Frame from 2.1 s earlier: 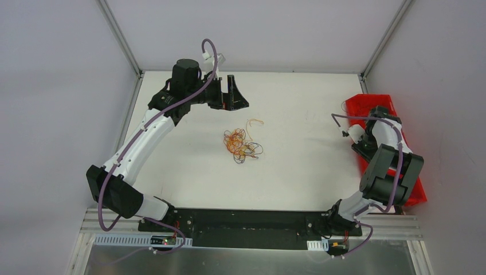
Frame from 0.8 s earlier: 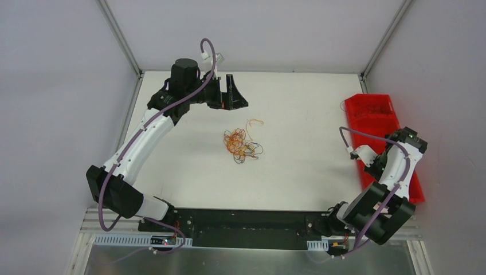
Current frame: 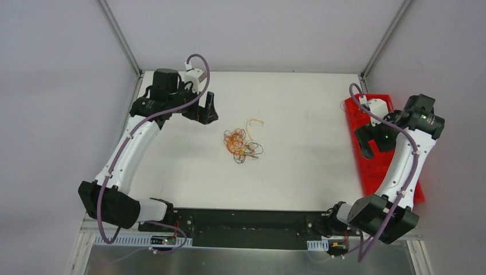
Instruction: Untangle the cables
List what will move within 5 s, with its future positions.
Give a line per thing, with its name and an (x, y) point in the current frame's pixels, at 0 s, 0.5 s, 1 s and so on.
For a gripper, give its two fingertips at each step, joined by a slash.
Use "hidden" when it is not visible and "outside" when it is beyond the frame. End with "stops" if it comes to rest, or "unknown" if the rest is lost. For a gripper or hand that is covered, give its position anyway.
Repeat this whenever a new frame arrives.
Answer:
yellow cable: (243, 141) (243, 141) (243, 141) (243, 141) (243, 141) (242, 139) (239, 128) (225, 105) (218, 91) (203, 86) (199, 88)
orange cable: (238, 142) (238, 142) (238, 142) (238, 142) (238, 142) (239, 142) (246, 144) (251, 147) (255, 148) (261, 146) (276, 150)
red cable: (239, 144) (239, 144) (239, 144) (239, 144) (239, 144) (241, 145) (250, 147) (255, 149) (258, 151) (267, 151) (284, 154)
dark purple cable: (245, 149) (245, 149) (245, 149) (245, 149) (245, 149) (247, 149) (259, 153) (269, 157) (279, 161) (291, 165) (311, 169)
robot's left gripper: (199, 109)/(218, 117) (216, 133)/(226, 136) (226, 132)/(232, 132) (231, 129)/(237, 128) (236, 129)/(237, 129) (236, 128)/(237, 128) (208, 85)/(208, 85) (168, 25)/(168, 25) outside outside outside
robot's right gripper: (362, 154)/(383, 143) (284, 135)/(297, 132) (253, 128)/(265, 123) (250, 139)/(260, 136) (248, 141)/(259, 139) (239, 146)/(247, 142) (261, 149)/(261, 149) (269, 159)/(270, 158) (277, 165)/(278, 165) (287, 170)/(287, 170) (312, 174)/(312, 174)

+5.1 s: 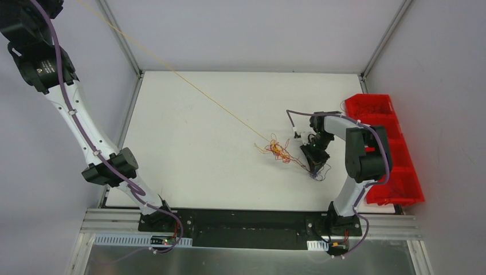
yellow cable: (199, 88) (220, 122) (228, 145) (228, 152) (229, 154) (230, 152) (225, 144) (220, 135) (221, 139) (223, 143) (233, 150)
orange cable: (279, 150) (268, 157) (264, 159) (265, 161) (266, 163) (268, 160) (273, 155) (277, 149) (273, 151) (269, 153) (274, 163)
red cable: (286, 155) (273, 159) (269, 160) (270, 161) (273, 163) (273, 162) (276, 157) (279, 153) (275, 154) (271, 155) (276, 165)
dark purple cable: (314, 169) (300, 163) (295, 160) (295, 159) (294, 159) (295, 160) (298, 163) (301, 167) (295, 165) (289, 162) (292, 167)
robot's left gripper: outside (131, 40)/(131, 40) (173, 118)/(185, 118) (195, 117)/(207, 123) (213, 127)/(222, 125) (238, 143)/(245, 142) (238, 149)/(238, 149) (183, 110)/(184, 109) (146, 97)/(146, 97) (207, 114)/(213, 113) (245, 136)/(255, 131)
robot's right gripper: (313, 175)/(313, 175) (306, 160)/(306, 160) (297, 155)/(310, 150) (261, 154)/(272, 144) (261, 160)/(261, 160) (263, 156)/(263, 156) (268, 154)/(268, 154) (284, 147)/(284, 146) (300, 158)/(300, 158) (280, 146)/(280, 146) (279, 160)/(279, 160)

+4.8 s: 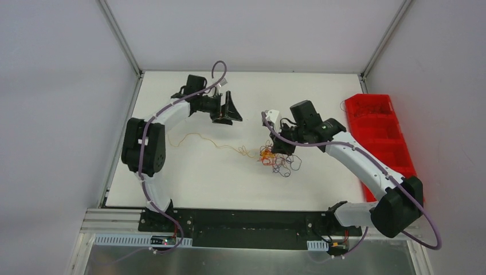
yellow cable: (226, 146) (244, 156) (245, 156) (241, 144) (235, 134) (229, 133) (223, 140) (219, 144) (220, 144) (220, 141) (220, 139)
orange cable: (268, 155) (283, 175) (284, 175) (292, 176) (301, 177) (299, 163) (278, 154) (263, 151) (264, 149) (266, 133) (265, 117)
red cable: (270, 157) (285, 178) (286, 178) (293, 179) (301, 179) (300, 166) (277, 156) (262, 152) (264, 152) (267, 136) (268, 121)
dark purple cable: (284, 163) (304, 174) (306, 174) (312, 176) (317, 180) (307, 174) (284, 168) (267, 165) (271, 161) (275, 141) (276, 125)
robot's left gripper: (233, 123)/(243, 119) (253, 149)/(263, 143) (261, 154)/(261, 154) (202, 74)/(202, 74) (167, 67)/(167, 67) (148, 83)/(148, 83) (182, 106)/(191, 108) (243, 127)/(244, 132) (260, 138)/(259, 149) (259, 127)/(259, 128) (266, 126)/(266, 126)
robot's right gripper: (272, 151)/(272, 151) (285, 170)/(285, 170) (287, 169)/(287, 169) (301, 170)/(301, 170) (310, 176)/(310, 176) (313, 168)/(313, 167) (286, 148)/(286, 148) (272, 150)/(272, 150) (269, 146)/(269, 146) (274, 134)/(284, 133) (268, 121)/(270, 120)

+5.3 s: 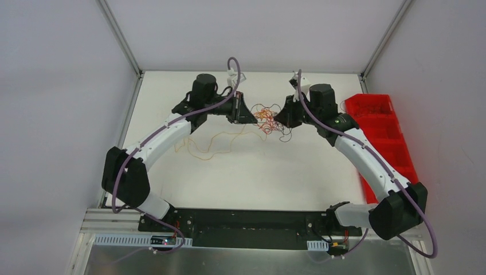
yellow cable: (220, 139) (223, 133) (220, 135) (229, 143) (232, 146) (232, 147) stops
orange cable: (264, 118) (240, 101) (190, 97) (235, 146) (248, 160) (250, 163) (263, 149) (295, 111) (332, 99) (366, 109) (390, 111)
red cable: (268, 122) (304, 128) (304, 144) (291, 152) stops
dark purple cable: (279, 127) (294, 121) (308, 136) (306, 140) stops
robot's left gripper: (257, 120)/(257, 120) (200, 89)/(200, 89) (181, 80)/(182, 80) (211, 115)/(217, 116) (203, 136)/(212, 137) (214, 148)/(226, 149) (208, 157)/(209, 157) (188, 155)/(188, 155) (187, 150)/(188, 150) (180, 137)/(196, 137) (178, 123)/(195, 123)
robot's right gripper: (277, 118)/(277, 118) (316, 126)/(316, 126) (312, 140)/(312, 140) (292, 135)/(304, 131) (265, 156)/(272, 149) (258, 173)/(262, 168) (275, 150)/(275, 150) (313, 88)/(313, 88) (360, 49)/(360, 49) (398, 64)/(398, 64) (423, 81)/(423, 81)

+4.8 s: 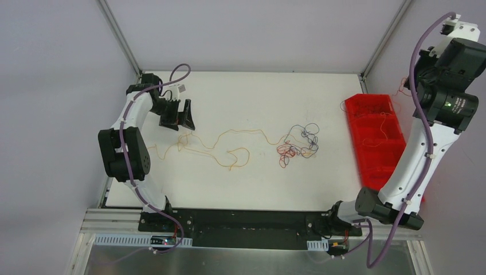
orange cable: (387, 115) (396, 103) (396, 99) (386, 113) (378, 119) (371, 131) (368, 137) (371, 137) (372, 137) (372, 137) (372, 132)
robot's left gripper: (178, 128)/(195, 129) (180, 124)/(196, 124) (182, 121)/(198, 121) (182, 121)/(198, 121) (183, 122)/(199, 122) (182, 122)/(198, 123) (195, 125)/(206, 127) (198, 129)/(209, 131) (198, 124)/(209, 127) stops
robot's right gripper: (417, 75)/(417, 75) (430, 69)/(430, 69) (425, 74)/(425, 74) (408, 102)/(408, 102) (385, 111)/(385, 111) (380, 117)/(390, 119) (322, 124)/(333, 123) (363, 144)/(373, 147) (373, 148)/(383, 151) (373, 146)/(383, 149) (373, 147)/(373, 147)

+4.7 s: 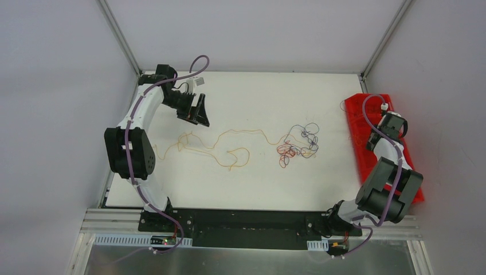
yellow cable: (228, 148) (228, 148) (228, 148) (228, 148) (228, 148) (228, 148) (232, 150) (236, 149) (237, 148) (235, 160) (232, 163)
orange cable: (372, 137) (372, 130) (369, 123) (373, 128) stops
robot's left gripper: (198, 122)/(209, 125) (199, 123)/(210, 124) (199, 120)/(210, 122) (199, 118)/(210, 120) (198, 119)/(210, 121) (217, 124)/(226, 130) (227, 149)/(235, 153) (256, 147)/(256, 147) (270, 115)/(270, 115) (223, 152)/(223, 152) (188, 157)/(196, 163)
robot's right gripper: (372, 147)/(379, 149) (378, 137)/(378, 137) (390, 121)/(390, 121) (404, 123)/(404, 123) (391, 122)/(404, 122) (307, 110)/(322, 108) (286, 133)/(298, 134) (297, 124)/(309, 126) (298, 122)/(309, 124) (268, 141)/(278, 138) (241, 157)/(250, 151)

